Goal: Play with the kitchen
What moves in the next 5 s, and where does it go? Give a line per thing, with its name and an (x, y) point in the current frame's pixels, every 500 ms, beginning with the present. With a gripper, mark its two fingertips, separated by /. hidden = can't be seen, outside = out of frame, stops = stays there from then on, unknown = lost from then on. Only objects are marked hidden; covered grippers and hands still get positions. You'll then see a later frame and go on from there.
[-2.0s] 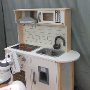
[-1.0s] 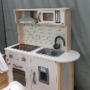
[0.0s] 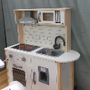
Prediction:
gripper: (0, 54)/(5, 59) outside/(5, 58) outside/(4, 57) (2, 56)/(7, 57) (5, 57)/(10, 58) (7, 56)/(13, 57) (7, 55)/(13, 56) (9, 55)/(13, 55) (11, 55)/(11, 55) stops

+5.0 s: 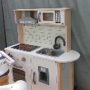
gripper: (11, 55)/(11, 55) (11, 55)/(11, 55) (11, 55)/(11, 55) (11, 55)/(11, 55) (11, 55)/(11, 55) (11, 54)/(12, 57) (9, 52)/(12, 59) (7, 52)/(11, 59) (5, 54)/(9, 60) (4, 53)/(8, 59) (2, 51)/(7, 56)

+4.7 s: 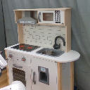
gripper: (3, 52)/(8, 58) (1, 50)/(7, 56) (0, 50)/(6, 55) outside/(5, 53) outside/(5, 51) outside/(5, 48) outside/(5, 43) (1, 38)/(7, 39) (3, 35)/(9, 35) (5, 31)/(11, 30) (8, 27)/(14, 26)

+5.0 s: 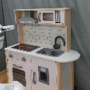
gripper: (8, 27)/(14, 26) (11, 26)/(17, 25) (13, 25)/(20, 25) (22, 22)/(28, 21) (28, 19)/(34, 20) (35, 20)/(41, 20) (37, 20)/(44, 20) (37, 19)/(44, 20) (40, 19)/(41, 19) (40, 19)/(40, 19) (39, 19)/(39, 19)

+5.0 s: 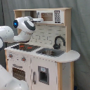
gripper: (39, 19)/(39, 19) (38, 20)/(38, 20) (37, 20)/(37, 20) (36, 20)/(36, 20) (33, 19)/(39, 20) (28, 15)/(36, 15) (19, 7)/(27, 7) (13, 3)/(21, 3) (10, 1)/(18, 2) (7, 1)/(14, 1) (4, 0)/(12, 1)

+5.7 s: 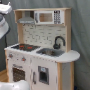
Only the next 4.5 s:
gripper: (2, 1)/(10, 2) (2, 1)/(9, 3) (2, 2)/(10, 4) (3, 2)/(10, 5) (4, 2)/(11, 6) (4, 2)/(11, 7) (6, 4)/(13, 9) (7, 7)/(14, 13) (9, 9)/(15, 16) (10, 12)/(15, 19)

